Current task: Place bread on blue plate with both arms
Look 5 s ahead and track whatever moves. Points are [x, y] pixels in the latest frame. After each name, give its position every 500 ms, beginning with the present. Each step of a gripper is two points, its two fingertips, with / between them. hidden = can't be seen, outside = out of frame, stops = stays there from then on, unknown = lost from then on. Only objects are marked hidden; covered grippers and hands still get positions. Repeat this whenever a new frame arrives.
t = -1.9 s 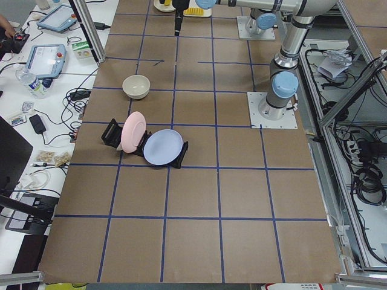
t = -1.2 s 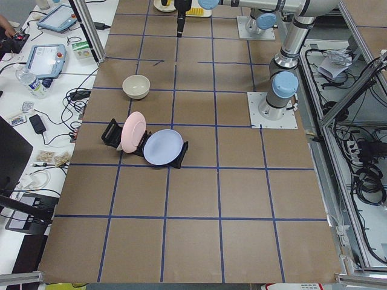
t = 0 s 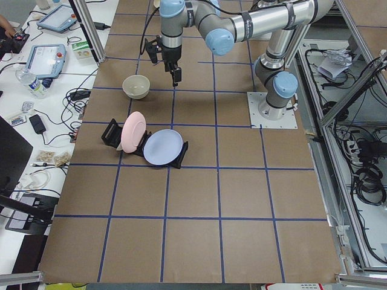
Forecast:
blue plate: [163, 147] [163, 147] [163, 147] [163, 147] [163, 147] [163, 147] [163, 147] [164, 146] [165, 145] [167, 144] [171, 133]
robot's left gripper: [175, 88]/[168, 74] [176, 131]/[167, 116] [170, 162]/[163, 147] [173, 166]/[168, 156] [171, 161]/[170, 161] [172, 158]/[172, 158] [176, 151]/[176, 151] [174, 159]/[174, 158] [174, 162]/[172, 159] [173, 159]/[173, 159] [175, 154]/[175, 154]
robot's right gripper: outside [179, 0]/outside [189, 7]/outside [193, 13]/[194, 6] [194, 15]/[194, 7] [195, 15]/[195, 7] [196, 14]/[196, 11] [194, 12]/[194, 11] [193, 10]/[193, 9] stops

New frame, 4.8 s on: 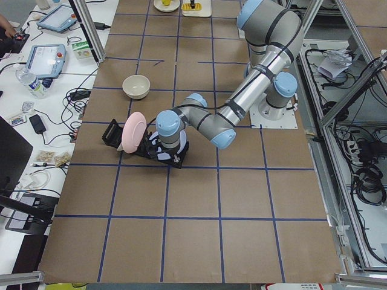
blue plate: [167, 143] [175, 119] [182, 93] [180, 51] [184, 47] [185, 56] [184, 59] stops
yellow ridged bread: [192, 7] hidden hidden hidden hidden [176, 8] [175, 14] [175, 23] [178, 38] [182, 51] [186, 58]
robot's left gripper: [173, 157]/[173, 157] [182, 144]/[182, 144] [186, 110]/[186, 110] [180, 67]/[180, 67] [178, 56]/[178, 56] [180, 67]/[180, 67] [178, 67]/[178, 67] [169, 64]/[173, 58] [167, 58]/[173, 46] [173, 48]/[176, 36] [178, 45]/[180, 34]
robot's right gripper: [193, 9]/[193, 9] [192, 7]/[193, 7] outside outside [177, 2]/[177, 1] [178, 11]/[178, 10] [179, 17]/[179, 16] [177, 25]/[177, 24] [179, 38]/[179, 38] [185, 57]/[185, 56] [186, 61]/[188, 56]

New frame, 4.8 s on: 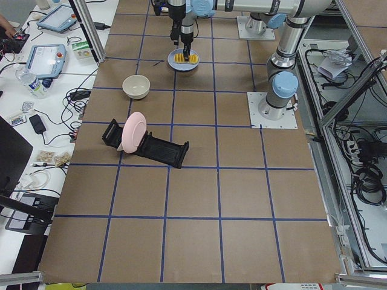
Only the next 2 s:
robot's right gripper: [187, 62]/[188, 58] [179, 55]/[182, 47] [174, 31]/[176, 23] [180, 5]/outside [189, 1]/outside

